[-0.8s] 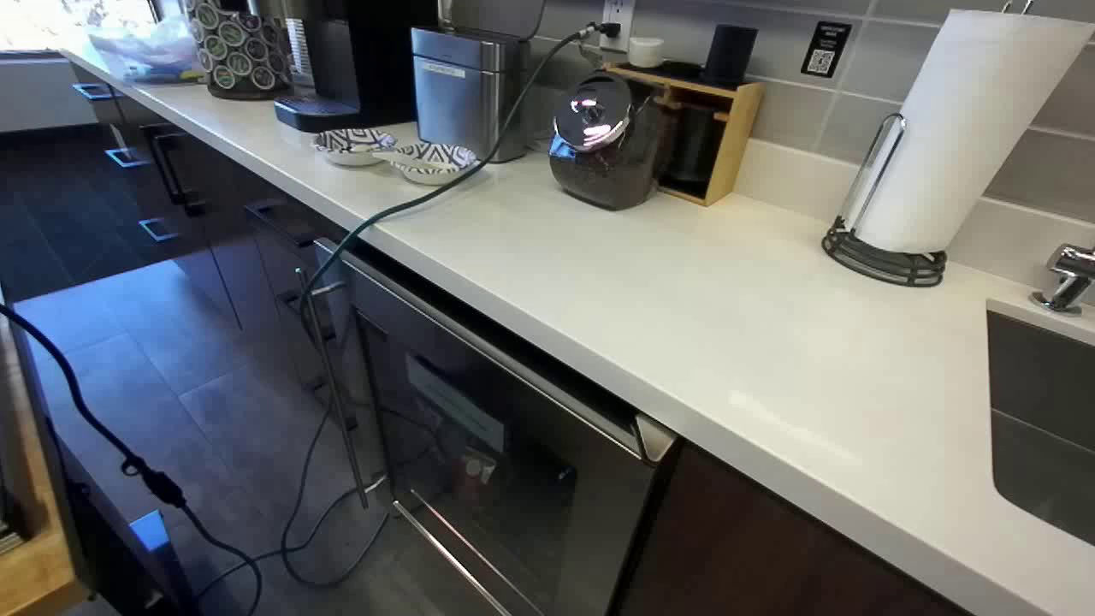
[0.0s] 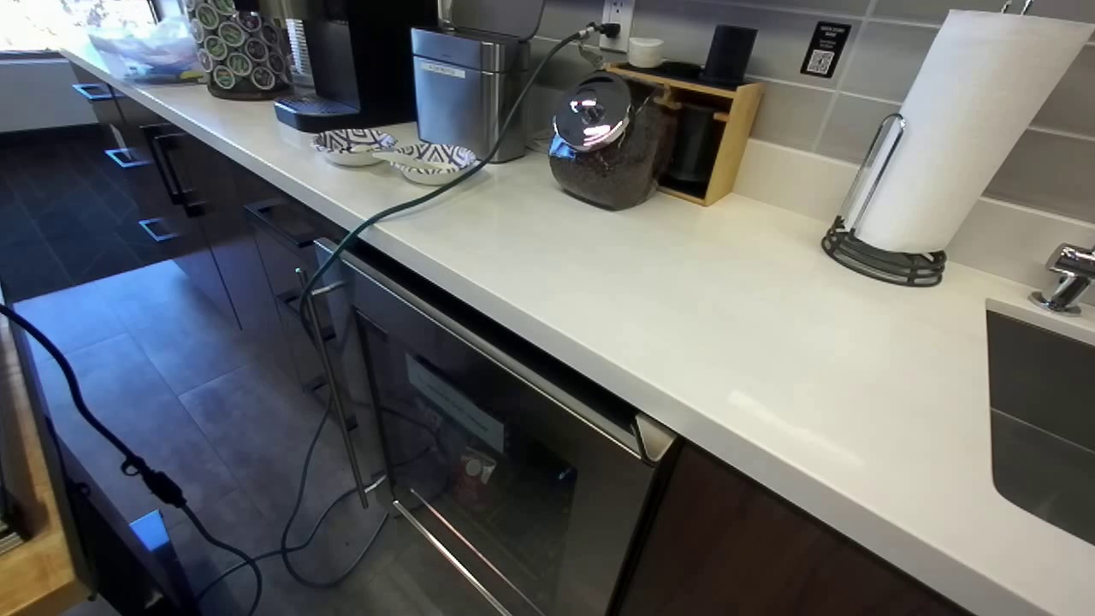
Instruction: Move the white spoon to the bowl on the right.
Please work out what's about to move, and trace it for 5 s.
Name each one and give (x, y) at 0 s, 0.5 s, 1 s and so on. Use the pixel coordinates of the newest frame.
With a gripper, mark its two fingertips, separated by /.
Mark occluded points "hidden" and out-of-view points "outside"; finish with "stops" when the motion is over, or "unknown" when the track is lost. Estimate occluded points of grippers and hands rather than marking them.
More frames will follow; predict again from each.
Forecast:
gripper: (249, 11)/outside (280, 49)/(236, 42) (331, 94)/(281, 97) (343, 93)/(293, 97) (359, 116)/(312, 123) (371, 133)/(331, 141) (378, 127)/(339, 133) (380, 119)/(343, 122) (391, 138)/(364, 136) (383, 147)/(362, 143) (379, 152)/(366, 150)

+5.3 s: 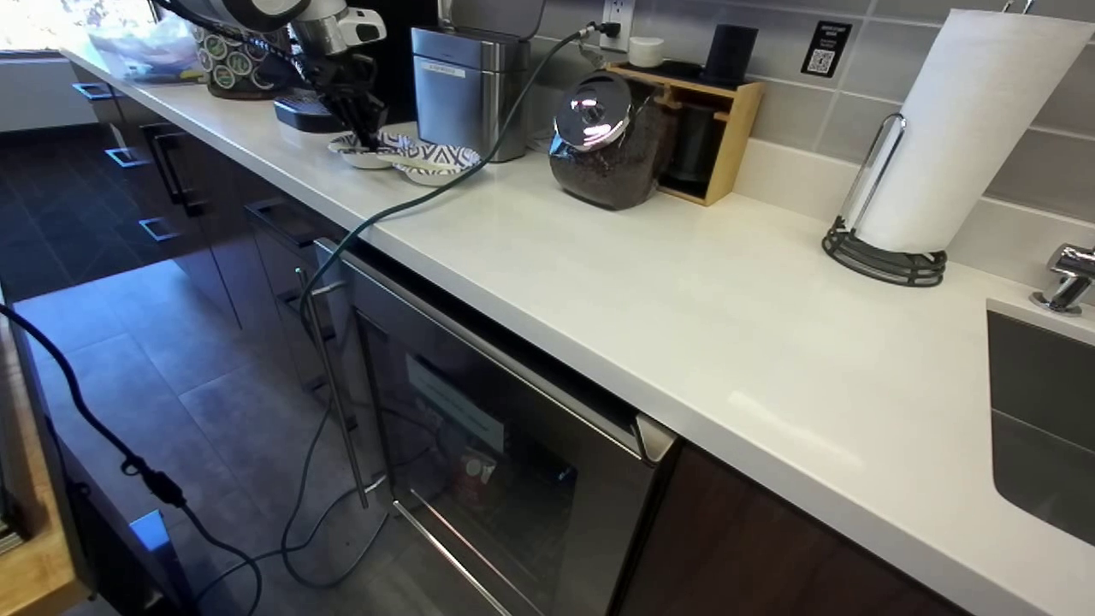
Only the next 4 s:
white plastic spoon: (368, 151) (394, 140) (421, 129) (437, 125) (448, 126) (453, 135) (457, 148) (466, 157) (464, 163)
gripper: (376, 148)/(370, 147) (383, 112)/(377, 111) (432, 115)/(427, 115) (458, 132)/(454, 131) (455, 119)/(450, 118) (461, 133)/(457, 131) (468, 141)/(465, 140) (478, 143)/(469, 140) (477, 107)/(454, 102)

